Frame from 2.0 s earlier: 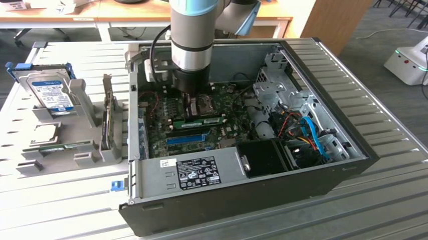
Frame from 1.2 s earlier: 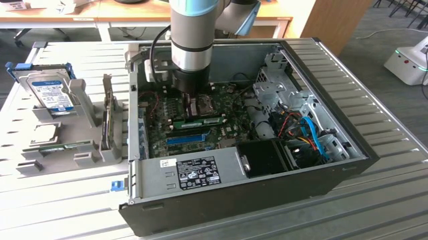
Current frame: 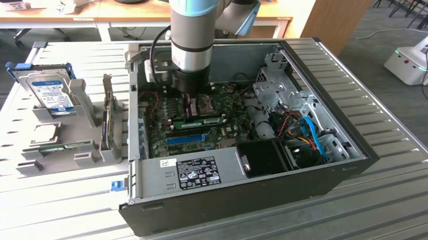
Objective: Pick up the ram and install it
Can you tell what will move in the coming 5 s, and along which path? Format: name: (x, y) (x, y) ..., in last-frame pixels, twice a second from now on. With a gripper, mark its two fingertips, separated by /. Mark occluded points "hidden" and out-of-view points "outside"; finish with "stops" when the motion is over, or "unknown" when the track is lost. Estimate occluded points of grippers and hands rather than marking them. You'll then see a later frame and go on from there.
black robot gripper: (186, 123)/(186, 121) (186, 123)/(186, 121) (186, 123)/(186, 121) (186, 122)/(186, 120) (186, 119)/(186, 117) (186, 116)/(186, 114) (186, 114)/(186, 112) (186, 111)/(186, 109) (185, 109)/(185, 107) (185, 106)/(185, 104) (185, 105)/(185, 103)

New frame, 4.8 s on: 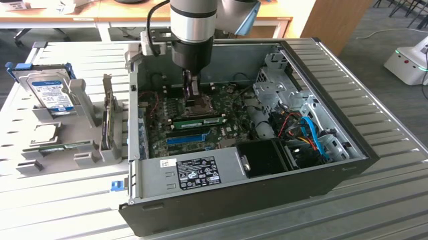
black robot gripper: (185, 105)/(185, 103) (185, 103)/(185, 101) (185, 101)/(185, 99) (185, 99)/(185, 97) (185, 98)/(185, 96) (186, 97)/(186, 95) (188, 96)/(188, 94) (189, 96)/(189, 94) (190, 96)/(190, 94) (192, 95)/(192, 93) (195, 95)/(195, 93)

